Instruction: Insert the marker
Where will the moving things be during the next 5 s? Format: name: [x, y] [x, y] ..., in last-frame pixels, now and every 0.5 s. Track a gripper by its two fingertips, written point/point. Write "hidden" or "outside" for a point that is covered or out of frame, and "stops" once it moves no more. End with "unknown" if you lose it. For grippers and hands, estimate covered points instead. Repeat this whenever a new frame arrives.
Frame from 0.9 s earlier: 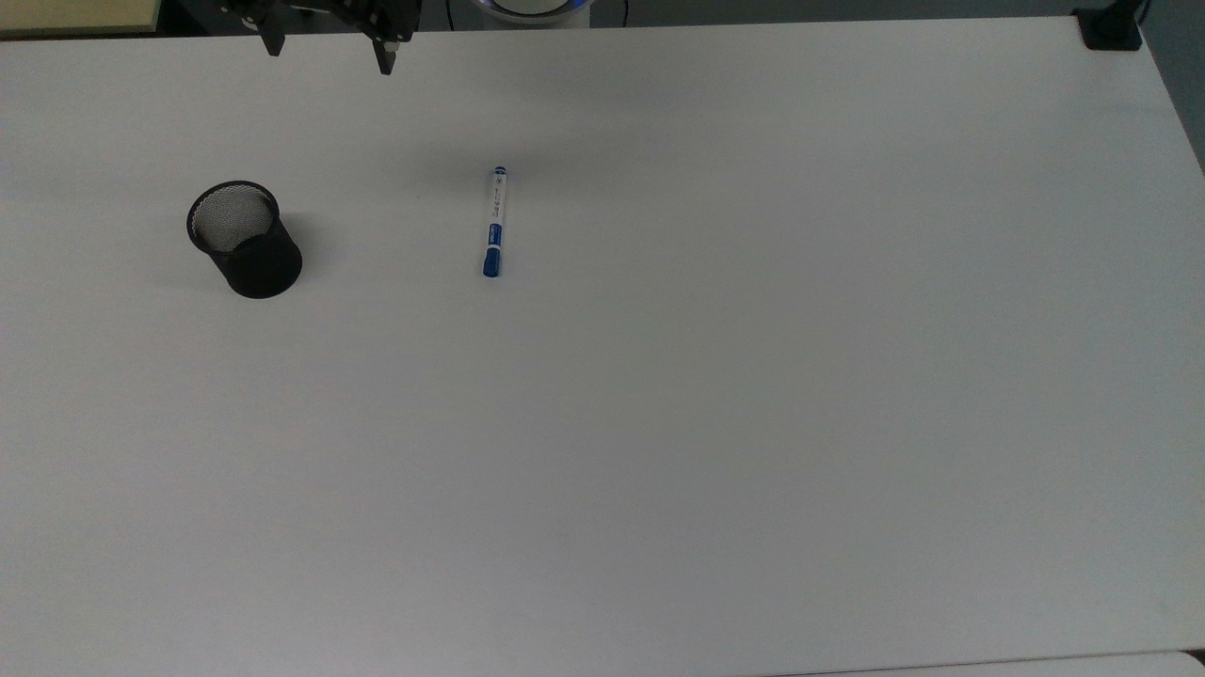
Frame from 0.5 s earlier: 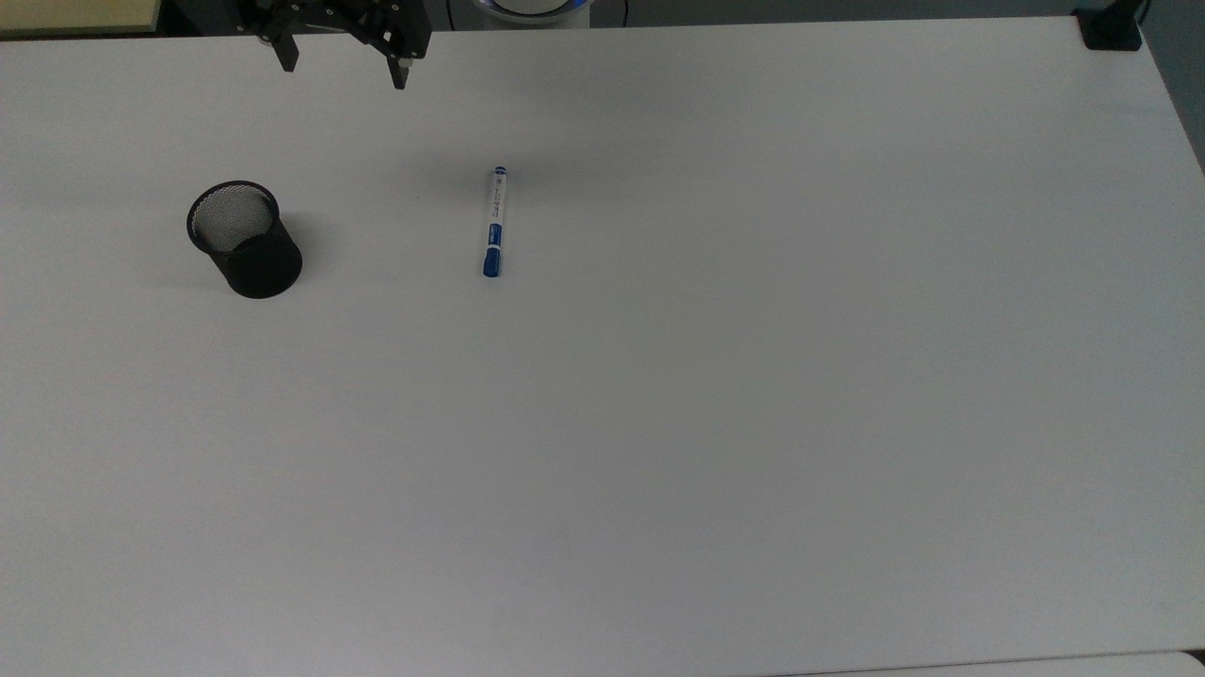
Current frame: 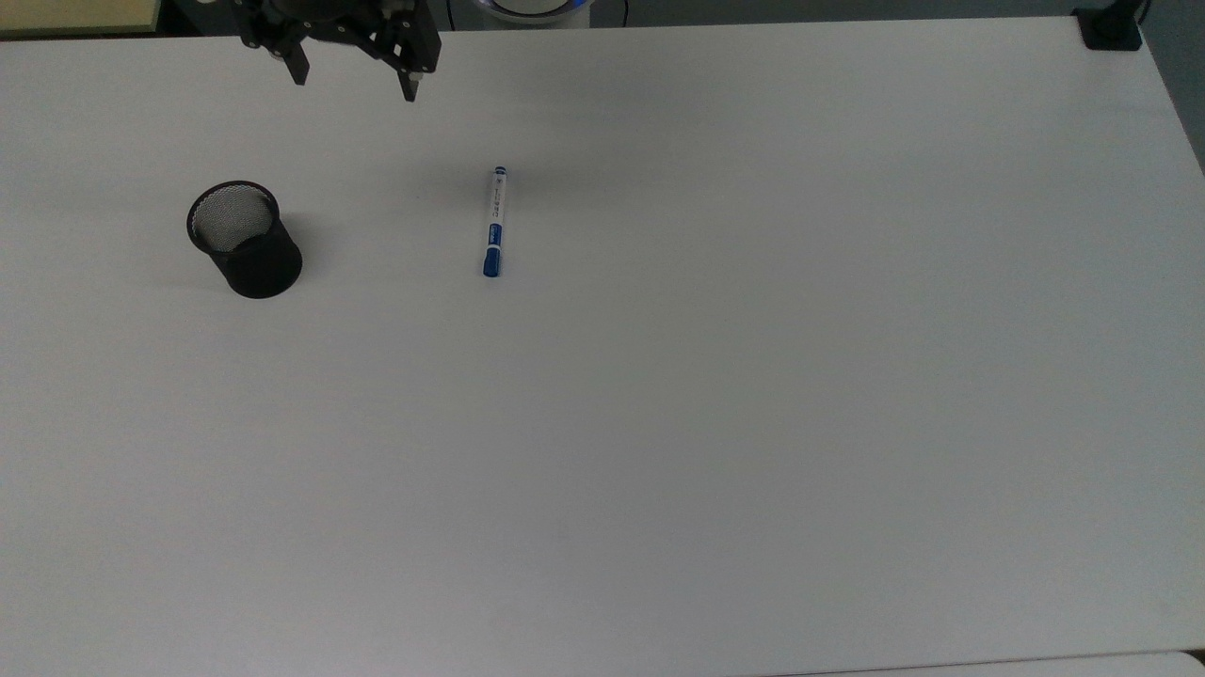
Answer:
blue and white marker: [495, 222] [495, 222] [495, 222] [495, 222] [502, 222] [509, 222] [496, 219] [442, 208] [305, 198] [204, 192] [162, 191]
gripper: [309, 83]/[407, 96] [396, 172]/[488, 176] [446, 217]/[512, 218] [473, 239]/[521, 239] [486, 263]/[512, 263] [498, 263]/[514, 263] [498, 266]/[513, 265] [422, 266]/[439, 267] [264, 231]/[283, 235] [153, 201]/[172, 206] [99, 202]/[117, 209]

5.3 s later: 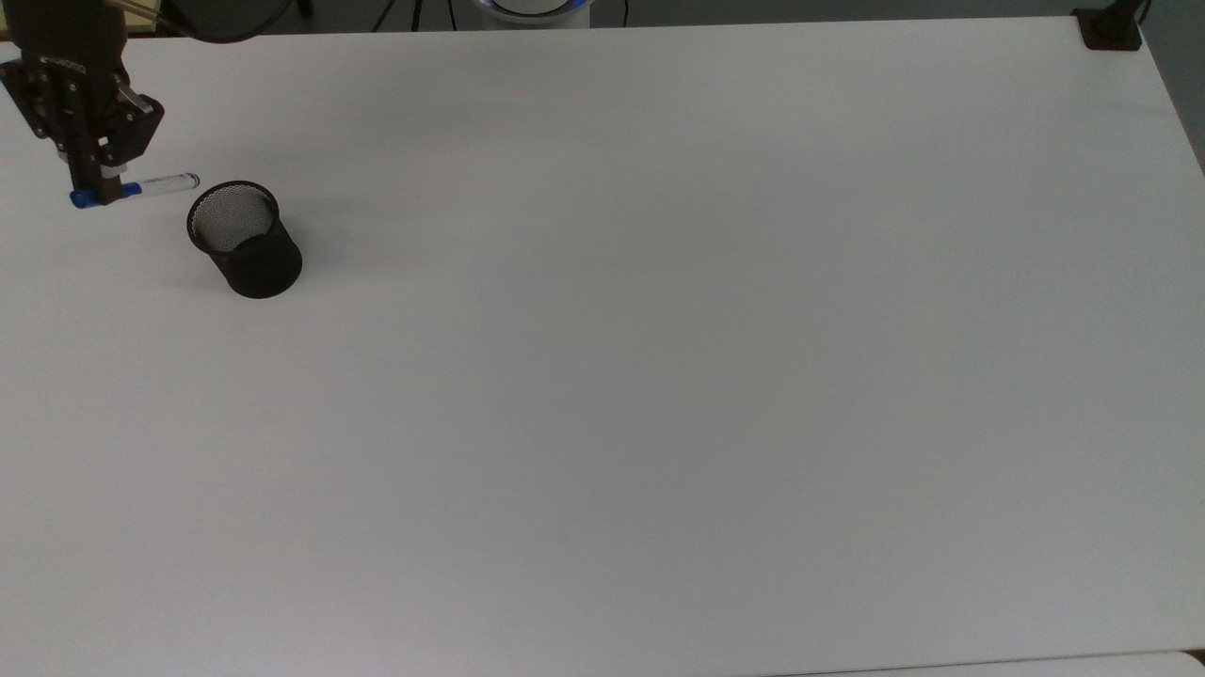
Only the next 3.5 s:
blue and white marker: [136, 190] [170, 186] [182, 193] [200, 199] [209, 219] [229, 242] [254, 252] [254, 252]
gripper: [90, 196]/[108, 202] [132, 196]/[149, 201] [145, 197]/[162, 202] [165, 204]/[183, 210] [174, 210]/[191, 216] [175, 214]/[232, 231] [220, 182]/[303, 202] [300, 97]/[395, 112]

